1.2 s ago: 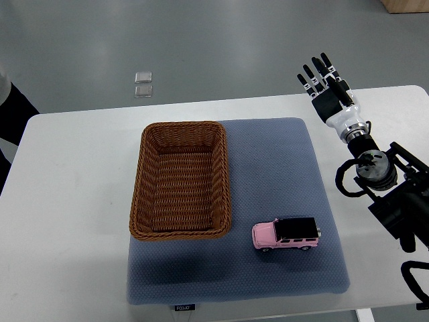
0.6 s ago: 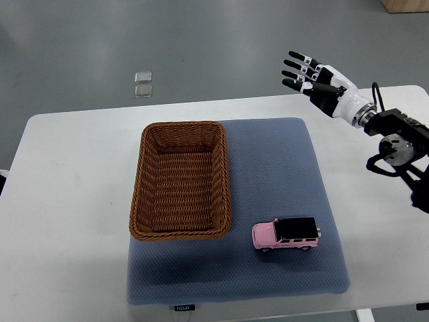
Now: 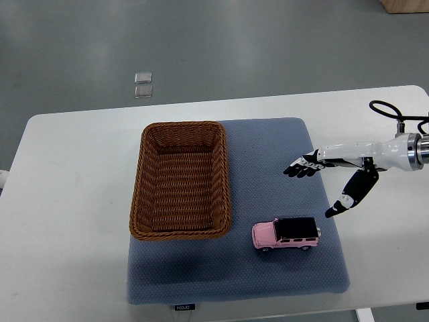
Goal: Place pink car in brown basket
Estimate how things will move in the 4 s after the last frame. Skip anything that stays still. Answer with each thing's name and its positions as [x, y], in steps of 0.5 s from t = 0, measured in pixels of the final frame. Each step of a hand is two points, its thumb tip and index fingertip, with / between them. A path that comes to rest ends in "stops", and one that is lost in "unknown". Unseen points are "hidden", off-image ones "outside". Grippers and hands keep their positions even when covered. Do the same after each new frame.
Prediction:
pink toy car: [286, 234] [286, 234] [286, 234] [287, 235] [291, 190] [248, 155] [199, 161] [185, 170] [183, 175]
black and white robot hand: [327, 215]/[290, 174] [318, 241]/[285, 201] [303, 248]/[274, 208] [295, 247]/[271, 218] [297, 201]/[276, 178] [253, 165]/[233, 142] [202, 170]/[184, 148] [207, 145]/[199, 120] [239, 92]/[245, 63]

